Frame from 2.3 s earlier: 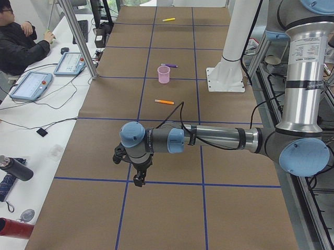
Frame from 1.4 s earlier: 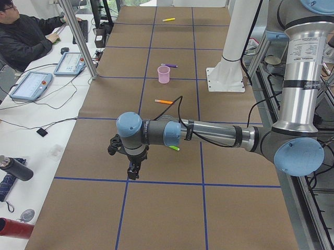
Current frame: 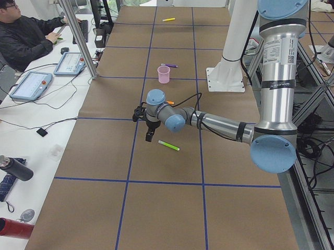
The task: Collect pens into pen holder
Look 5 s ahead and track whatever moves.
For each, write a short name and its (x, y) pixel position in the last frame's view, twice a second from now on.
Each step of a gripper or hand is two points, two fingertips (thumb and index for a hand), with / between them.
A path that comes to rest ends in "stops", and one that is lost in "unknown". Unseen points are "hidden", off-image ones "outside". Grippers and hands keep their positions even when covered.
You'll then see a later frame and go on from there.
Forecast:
green highlighter pen: (169, 145) (169, 145) (169, 145) (169, 145) (169, 145) (169, 145) (169, 146) (167, 141) (164, 133) (153, 111) (141, 86)
hand on the left: (76, 19)/(81, 20) (75, 17)/(80, 18) (75, 16)/(80, 17) (77, 19)/(82, 20) (79, 21)/(84, 23) (80, 22)/(86, 23) (80, 22)/(85, 23) (80, 22)/(85, 23) (80, 22)/(85, 23) (76, 25)/(81, 27) (72, 28)/(76, 31)
hand on the right: (56, 33)/(61, 35) (60, 40)/(65, 42) (64, 46)/(69, 48) stops
robot's left gripper: (149, 141)/(154, 129) (153, 147)/(159, 135) (156, 149)/(161, 137) (160, 150)/(165, 138) (162, 149)/(166, 139) (163, 149)/(166, 141) (164, 148)/(167, 143) (167, 148)/(168, 145) (164, 136)/(165, 134) (147, 116)/(148, 114) (132, 84)/(133, 82)
robot's right gripper: (167, 1)/outside (167, 1)/outside (166, 2)/outside (166, 2)/outside (167, 2)/outside (167, 2)/outside (167, 2)/outside (167, 2)/outside (164, 0)/outside (163, 5)/(163, 1) (164, 12)/(163, 8)

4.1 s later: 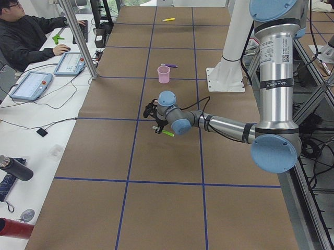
green highlighter pen: (163, 131) (151, 106) (139, 81) (130, 63) (130, 61) (130, 59) stops
hand on the left: (80, 22)/(85, 23) (75, 25)/(80, 27) (71, 29)/(75, 31) (67, 31)/(71, 34) (66, 30)/(71, 32) (68, 28)/(73, 29) (76, 24)/(81, 26) (80, 22)/(85, 24) stops
robot's left gripper: (162, 133)/(163, 131) (144, 110)/(145, 108) (130, 79)/(131, 76) (126, 63)/(127, 61) (127, 60)/(128, 58) stops
robot's right gripper: (164, 0)/outside (163, 6)/(163, 3) (164, 13)/(163, 9) (163, 16)/(162, 12) (164, 19)/(162, 14) (165, 20)/(163, 16) (165, 21)/(163, 18) stops

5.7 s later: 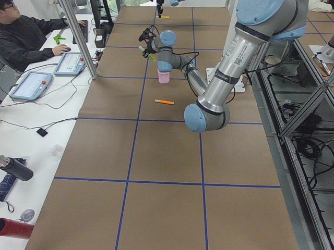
green highlighter pen: (147, 54) (151, 57) (156, 60) (159, 63) (161, 66) (162, 69) (163, 72) (163, 74) hidden hidden hidden
yellow highlighter pen: (163, 17) (160, 16) (157, 15) (156, 14) (155, 14) (153, 13) (152, 11) (150, 14) (149, 21) (148, 28) (150, 34)
robot's left gripper: (146, 53)/(147, 51) (151, 55)/(152, 53) (153, 59)/(155, 57) (157, 63)/(158, 61) (160, 65)/(161, 63) (160, 64)/(162, 62) (158, 65)/(165, 57) (152, 67)/(159, 58) (150, 78)/(155, 68) (152, 91)/(155, 82) (156, 100)/(158, 91)
robot's right gripper: (159, 18)/(159, 17) (156, 15)/(155, 15) (153, 15)/(152, 14) (152, 14)/(152, 14) (151, 14)/(151, 14) (151, 14)/(150, 13) (149, 11)/(148, 11) (146, 9)/(145, 8) (143, 17)/(142, 16) (144, 26)/(143, 26) (146, 33)/(145, 32)

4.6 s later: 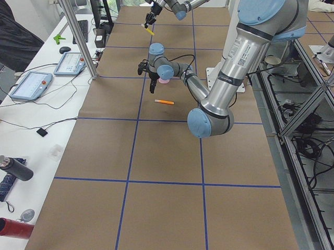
yellow highlighter pen: (148, 30) (150, 35) (153, 40) (155, 46) (157, 51) (156, 56) (154, 57) (154, 58) hidden hidden hidden
robot's left gripper: (153, 95)/(156, 85) (157, 101)/(159, 93) (159, 102)/(161, 95) (161, 103)/(162, 97) (161, 103)/(162, 97) (161, 104)/(162, 97) (161, 104)/(162, 98) (162, 104)/(162, 100) (162, 102)/(162, 100) (161, 99)/(161, 97) (158, 99)/(159, 97)
robot's right gripper: (144, 28)/(144, 27) (146, 34)/(145, 33) (149, 38)/(148, 38) (152, 44)/(151, 43) (155, 50)/(154, 49) (151, 53)/(150, 52) (150, 55)/(150, 54) (151, 55)/(150, 54) (151, 55)/(150, 54) (153, 58)/(152, 57) (155, 62)/(154, 61)

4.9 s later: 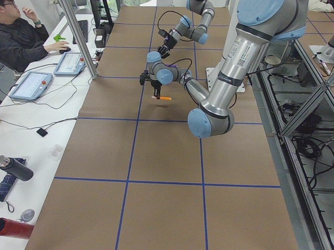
orange highlighter pen: (162, 98) (161, 98) (158, 95) (151, 90) (147, 86) (144, 79) (142, 71) (141, 68) stops
hand on the left: (25, 14)/(23, 8) (22, 13)/(19, 8) (20, 13)/(15, 7) (18, 12)/(14, 5) (19, 11)/(15, 6) (20, 11)/(16, 7) (20, 11)/(16, 6) (18, 13)/(13, 8) (15, 16)/(10, 10) (14, 18)/(9, 12) (14, 20)/(9, 14)
hand on the right: (64, 42)/(69, 44) (64, 44)/(70, 46) (64, 45)/(70, 48) (64, 45)/(70, 48) (64, 45)/(69, 48) (64, 45)/(69, 48) (64, 46)/(69, 49) (54, 47)/(60, 49) (42, 48)/(46, 50) outside outside
robot's left gripper: (159, 99)/(159, 97) (158, 99)/(159, 97) (157, 97)/(157, 96) (148, 90)/(149, 89) (143, 86)/(144, 85) (141, 80)/(141, 78) (139, 70)/(139, 68) (138, 67)/(139, 65) stops
robot's right gripper: (155, 61)/(154, 60) (156, 64)/(155, 63) (159, 65)/(155, 61) (160, 61)/(155, 57) (155, 52)/(154, 47) (156, 51)/(159, 45) (158, 55)/(161, 49) (160, 61)/(163, 54) (161, 65)/(163, 59) (162, 66)/(164, 61) (162, 66)/(164, 62)

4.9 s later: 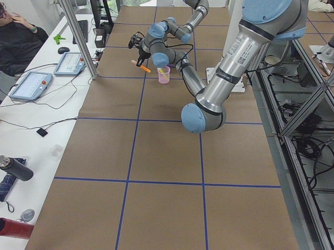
orange highlighter pen: (141, 66) (141, 66) (140, 67) (140, 65) (140, 63) (144, 53) (151, 58) (156, 62) (159, 65) (161, 67) (162, 70)
robot's left gripper: (138, 66)/(139, 64) (138, 66)/(139, 64) (137, 66)/(138, 65) (137, 67)/(138, 65) (138, 62)/(139, 61) (141, 51)/(143, 49) (146, 55)/(147, 54) (153, 60)/(155, 59) (157, 63)/(158, 62) (159, 66)/(161, 64) (159, 66)/(162, 63)
robot's right gripper: (162, 66)/(164, 62) (163, 66)/(164, 63) (164, 67)/(165, 64) (164, 66)/(164, 64) (159, 59)/(159, 58) (155, 55)/(156, 54) (154, 53)/(154, 52) (153, 52)/(153, 51) (152, 51)/(153, 50) stops

